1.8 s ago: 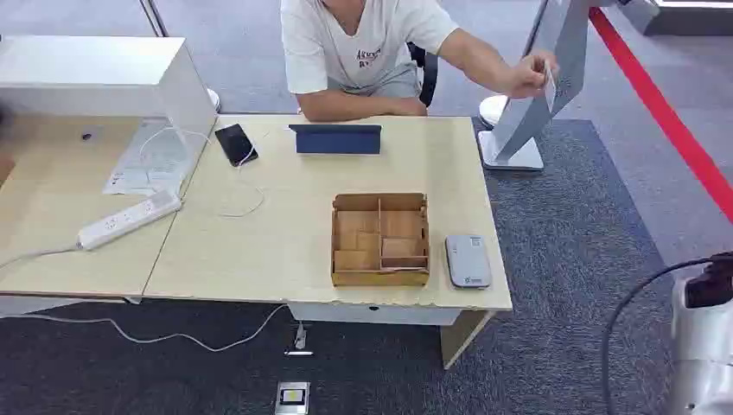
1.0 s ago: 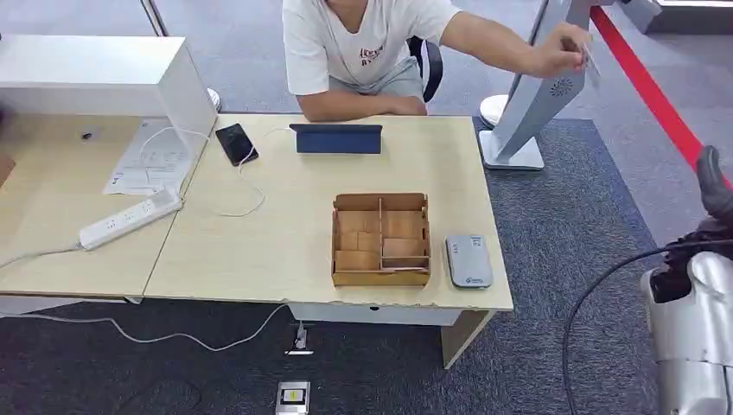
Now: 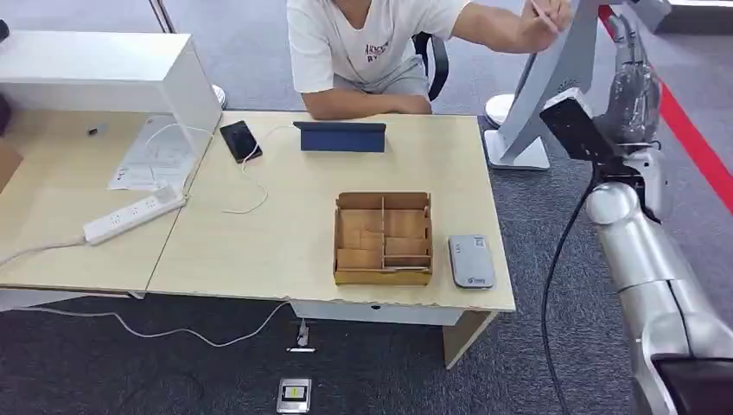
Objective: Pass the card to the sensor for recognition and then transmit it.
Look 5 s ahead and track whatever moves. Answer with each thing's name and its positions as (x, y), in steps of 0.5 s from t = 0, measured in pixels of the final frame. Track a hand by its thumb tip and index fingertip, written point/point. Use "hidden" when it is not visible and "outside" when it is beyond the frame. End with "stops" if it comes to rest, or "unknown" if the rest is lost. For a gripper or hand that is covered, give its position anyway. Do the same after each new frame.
white card: (545, 17) (514, 69) (500, 99) (512, 95) (522, 93) (523, 98) (525, 108) (530, 152) (536, 172) (528, 197) (516, 226)
robot hand: (613, 55)/(614, 17) (562, 87)/(572, 31) (528, 100)/(545, 42) (519, 86)/(539, 51) (512, 77)/(533, 60) (513, 86)/(523, 74) (514, 100)/(518, 90) (524, 153)/(528, 144) (531, 170)/(534, 160) (523, 194)/(526, 185) (513, 222)/(516, 213)
human hand on the right: (541, 16)/(554, 14) (508, 59)/(521, 57) (490, 84)/(501, 82) (491, 82)/(503, 78) (488, 92)/(500, 87) (465, 149)/(477, 146) (452, 186)/(463, 184) (449, 189)/(459, 187) stops

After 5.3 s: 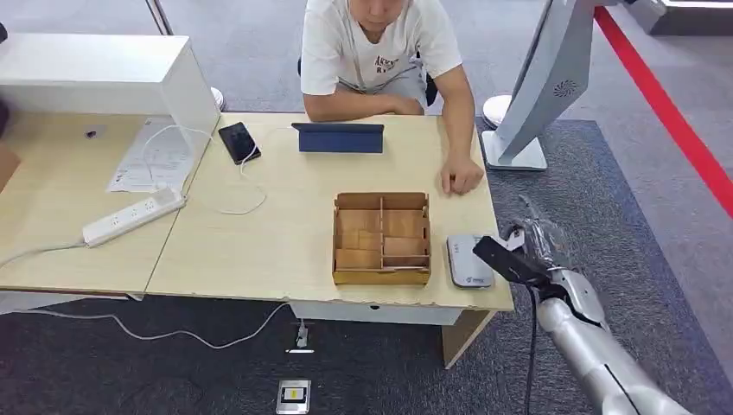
white card: (508, 243) (507, 248) (503, 250) (496, 246) (488, 248) (486, 253) (485, 258) (484, 261) (483, 261) (491, 237) (498, 214)
robot hand: (507, 240)/(510, 230) (505, 245)/(508, 235) (501, 246)/(504, 237) (493, 243)/(495, 235) (484, 243)/(487, 236) (483, 249)/(485, 242) (481, 255)/(483, 248) (480, 258)/(482, 250) (479, 259)/(480, 251) (487, 235)/(489, 225) (494, 212)/(496, 202)
human hand on the right: (447, 191)/(457, 190) (447, 191)/(457, 190) (447, 191)/(457, 190) (447, 191)/(457, 190) (447, 191)/(457, 190) (446, 191)/(457, 190) (446, 191)/(457, 189) (446, 190)/(457, 189) (446, 191)/(457, 190) (446, 189)/(456, 190) (447, 163)/(455, 177)

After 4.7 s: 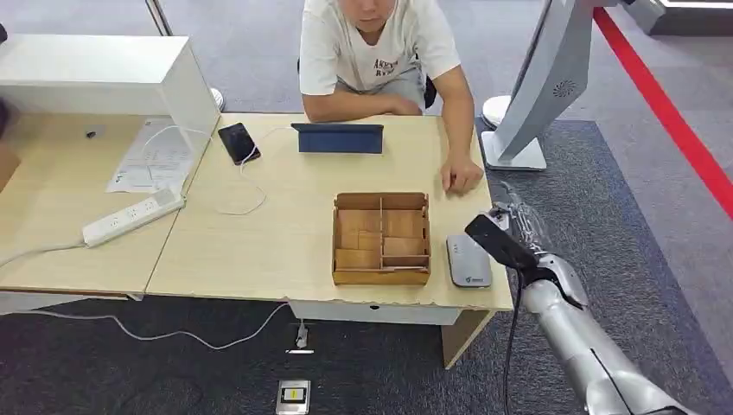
white card: (495, 225) (500, 207) (500, 199) (496, 193) (480, 123) (470, 125) (464, 133) (458, 139) (447, 159) (444, 165) (444, 165)
robot hand: (491, 222)/(494, 212) (496, 205)/(497, 195) (494, 196)/(495, 187) (489, 190)/(490, 182) (475, 118)/(478, 108) (467, 120)/(470, 110) (464, 132)/(466, 120) (466, 144)/(463, 104) (469, 150)/(464, 84) (499, 125)/(492, 81) (526, 121)/(519, 72)
human hand on the right: (447, 188)/(456, 189) (448, 147)/(455, 169) (447, 156)/(451, 173) (457, 165)/(463, 180) (462, 142)/(474, 152) (450, 127)/(463, 136) (450, 129)/(463, 135) (451, 130)/(463, 137) (447, 151)/(458, 158) (457, 173)/(468, 175) (462, 185)/(472, 186)

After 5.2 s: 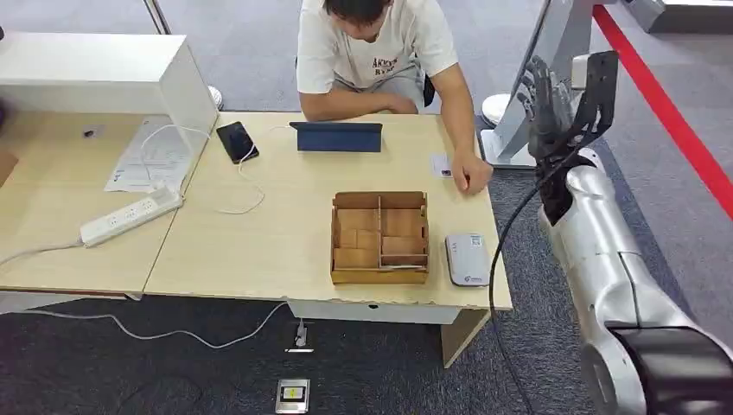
robot hand: (534, 126)/(527, 66) (511, 225)/(499, 162) (455, 227)/(473, 165) (436, 236)/(461, 168) (430, 247)/(459, 178) (425, 258)/(454, 188) (418, 265)/(440, 200) (414, 266)/(435, 204) (410, 269)/(432, 208) (405, 273)/(428, 209) (402, 278)/(424, 212)

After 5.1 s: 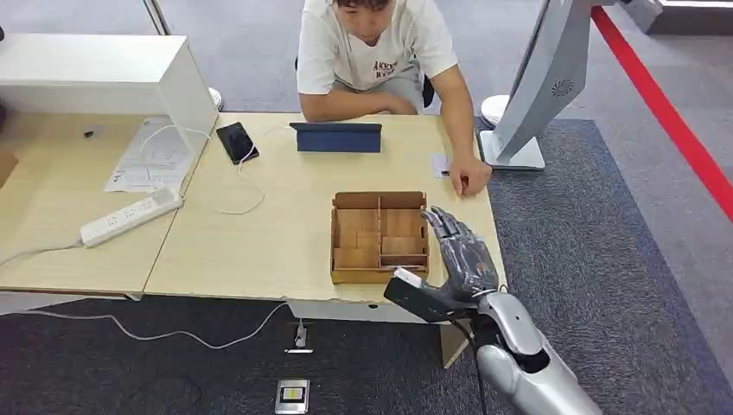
robot hand: (402, 279)/(423, 213) (402, 281)/(424, 217) (401, 282)/(422, 219) (398, 285)/(419, 222) (396, 288)/(417, 226) (396, 285)/(416, 225) (395, 283)/(415, 224) (392, 283)/(411, 224) (381, 283)/(399, 223) (373, 282)/(389, 221) (371, 281)/(386, 220)

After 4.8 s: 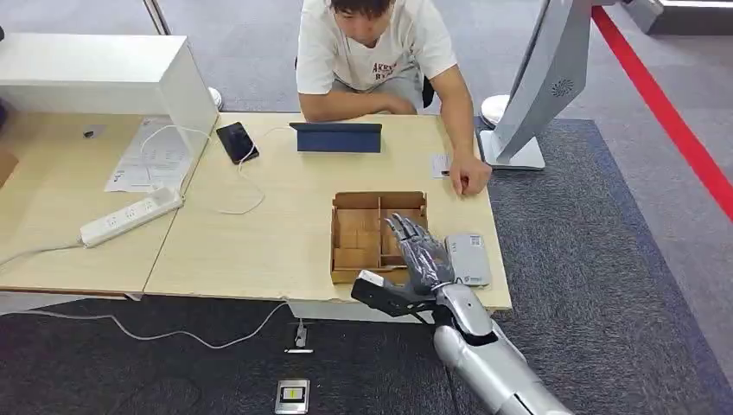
robot hand: (371, 281)/(386, 220) (371, 281)/(385, 221) (371, 281)/(385, 221) (371, 281)/(385, 221) (386, 282)/(403, 225) (397, 285)/(416, 229) (399, 285)/(417, 230) (395, 282)/(413, 225) (388, 276)/(404, 218) (382, 275)/(396, 217) (380, 277)/(392, 219)

